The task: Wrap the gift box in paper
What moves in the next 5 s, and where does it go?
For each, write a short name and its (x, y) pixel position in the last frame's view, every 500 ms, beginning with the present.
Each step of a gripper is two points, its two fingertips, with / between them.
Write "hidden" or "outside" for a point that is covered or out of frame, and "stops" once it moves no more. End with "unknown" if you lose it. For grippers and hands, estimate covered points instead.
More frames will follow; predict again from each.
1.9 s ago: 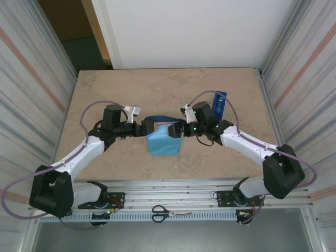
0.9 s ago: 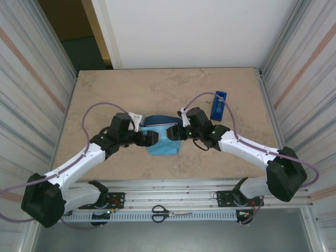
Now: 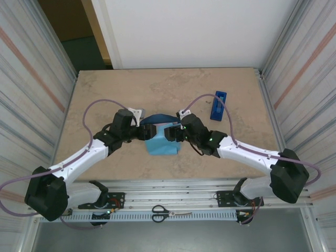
robot's right gripper: (167, 129)/(181, 125) (169, 127)/(178, 126) (168, 128)/(178, 126) (171, 129)/(182, 127) (173, 124)/(178, 124) (174, 123)/(180, 123) (178, 124)/(178, 124) (178, 124)/(179, 124) (177, 124)/(180, 123) (176, 122)/(179, 122) (177, 120)/(180, 119)

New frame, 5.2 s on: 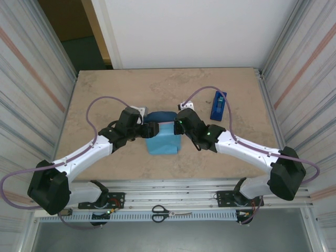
robot's left gripper: (147, 127)/(157, 127) (147, 127)/(157, 127) (147, 127)/(157, 127) (147, 127)/(157, 127) (143, 122)/(156, 124) (143, 127)/(152, 128) (143, 126)/(148, 127) (146, 127)/(148, 127) (146, 126)/(146, 126) (141, 124)/(149, 125) (146, 126)/(146, 126)
robot's right gripper: (178, 119)/(179, 119) (178, 118)/(180, 117) (174, 116)/(185, 114) (169, 122)/(185, 119) (169, 126)/(183, 125) stops

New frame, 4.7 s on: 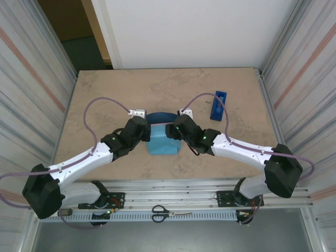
robot's left gripper: (143, 125)/(148, 126) (145, 125)/(146, 126) (143, 124)/(146, 124) (144, 120)/(146, 121) (142, 117)/(147, 118) (138, 121)/(155, 123) (141, 127)/(156, 129) stops
robot's right gripper: (170, 127)/(183, 126) (170, 127)/(183, 126) (170, 127)/(184, 126) (170, 127)/(184, 126) (170, 127)/(184, 126) (170, 127)/(184, 126) (170, 127)/(184, 126) (183, 111)/(196, 112) (187, 121)/(194, 124) (179, 122)/(187, 125) (177, 123)/(185, 125)

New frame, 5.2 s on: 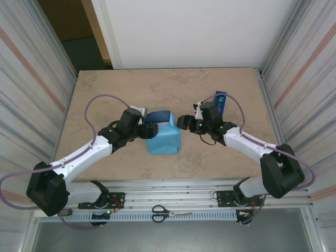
robot's left gripper: (142, 126)/(155, 128) (142, 126)/(156, 128) (142, 127)/(156, 128) (142, 127)/(156, 128) (138, 125)/(153, 126) (157, 123)/(158, 123) (166, 127)/(167, 127) stops
robot's right gripper: (177, 123)/(185, 125) (175, 121)/(183, 124) (172, 126)/(181, 129) (173, 126)/(180, 129) (171, 127)/(177, 130) (171, 128)/(178, 132) (171, 128)/(178, 132) (171, 128)/(178, 132) (176, 116)/(182, 114) (168, 120)/(170, 114) (167, 122)/(167, 118)

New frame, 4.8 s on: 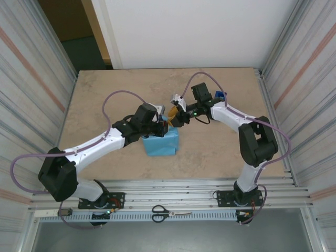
robot's left gripper: (167, 128)/(167, 128) (167, 127)/(167, 127) (167, 128)/(167, 128) (167, 128)/(167, 128) (166, 128)/(166, 128) (165, 129)/(166, 129) (135, 111)/(139, 110) (135, 125)/(138, 123) (136, 131)/(142, 128) stops
robot's right gripper: (167, 122)/(168, 115) (167, 121)/(167, 121) (163, 119)/(163, 116) (161, 118)/(161, 116) (172, 116)/(177, 108) (168, 128)/(173, 120) stops

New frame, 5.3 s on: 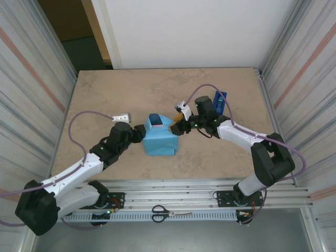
robot's right gripper: (169, 128)/(174, 120) (168, 128)/(173, 121) (168, 127)/(174, 121) (168, 128)/(173, 121) (168, 128)/(173, 120) (165, 128)/(171, 120) (152, 120)/(157, 110) (150, 120)/(152, 114) (152, 121)/(153, 117) stops

